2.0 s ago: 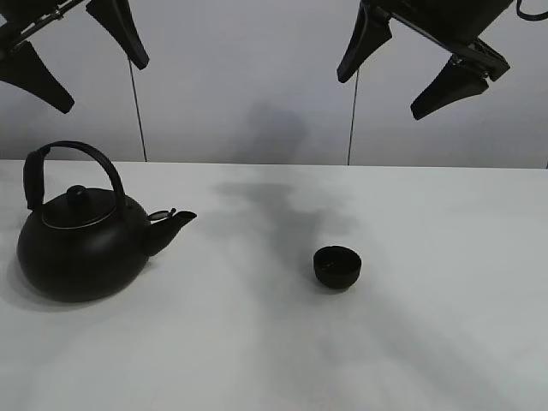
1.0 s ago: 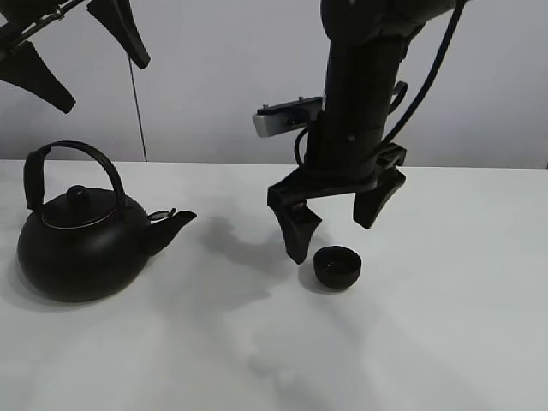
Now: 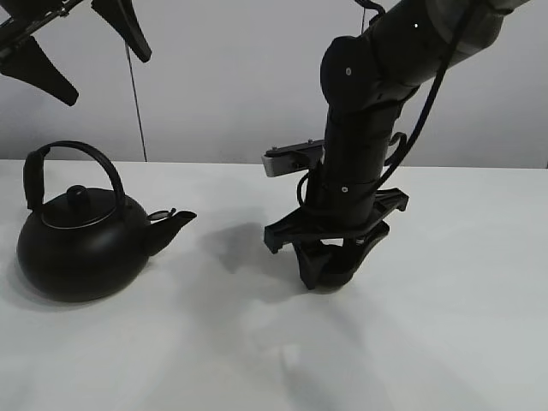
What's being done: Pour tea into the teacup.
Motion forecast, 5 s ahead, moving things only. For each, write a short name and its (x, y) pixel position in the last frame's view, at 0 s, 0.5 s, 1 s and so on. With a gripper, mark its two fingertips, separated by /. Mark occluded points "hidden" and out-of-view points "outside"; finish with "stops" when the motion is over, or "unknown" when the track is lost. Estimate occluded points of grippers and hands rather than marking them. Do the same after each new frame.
small black teacup: (333, 266) (257, 253) (241, 266) stops
right gripper: (310, 286)/(348, 265) (232, 274)/(272, 252) (220, 288)/(257, 265) (216, 289)/(287, 253) (421, 193)/(473, 175) outside outside outside outside outside outside

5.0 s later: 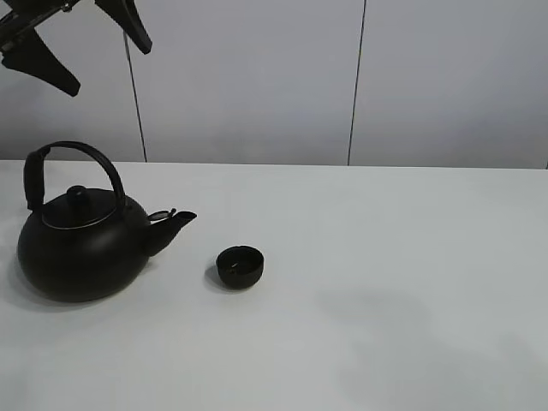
black teapot: (89, 233) (89, 233) (89, 233) (89, 233) (89, 233) (89, 233) (89, 233) (88, 233) (86, 234) (87, 235) (94, 221)
left gripper: (75, 92)/(147, 51) outside (24, 86)/(58, 41) (14, 173)/(45, 132) (33, 235)/(57, 202) (28, 211)/(54, 179) (62, 204)/(70, 179) (58, 194)/(71, 168) (64, 201)/(63, 169) (67, 204)/(64, 169) (77, 186)/(76, 152)

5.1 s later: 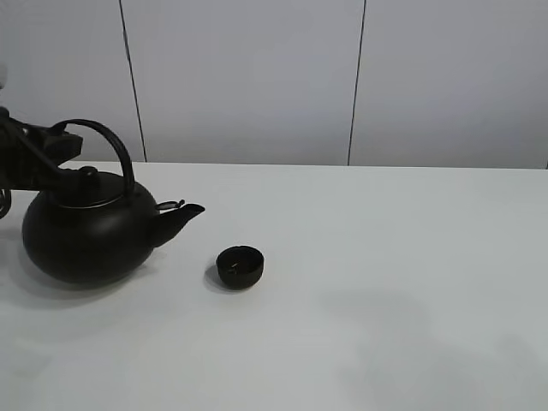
black teapot: (96, 216) (126, 203) (132, 196) (130, 201) (128, 206) (128, 208) (130, 208) (134, 208) (136, 212) (135, 212) (138, 208)
left gripper: (80, 181)/(81, 146) (112, 168)/(115, 135) (120, 163)/(125, 129) (118, 172)/(126, 133) (116, 179)/(127, 137) (115, 183)/(128, 138) (116, 185)/(131, 138) (119, 185)/(136, 137) (121, 188)/(140, 140) (122, 188)/(140, 141) (127, 180)/(137, 139)

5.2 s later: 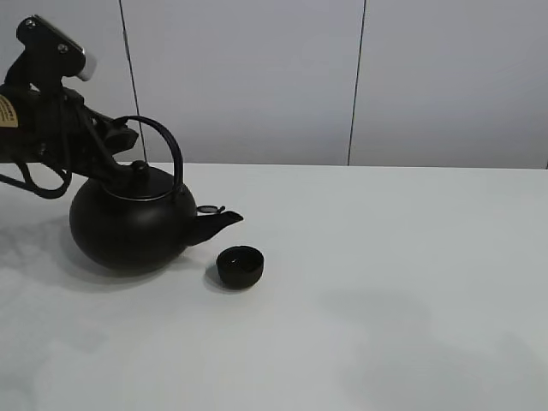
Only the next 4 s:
black teapot: (140, 206) (110, 218) (81, 230) (80, 236) (78, 239) stops
left gripper: (128, 176)/(136, 139) (94, 184)/(93, 153) (60, 192)/(50, 168) (58, 196)/(48, 172) (51, 204)/(59, 176) (45, 210)/(69, 179) outside outside outside

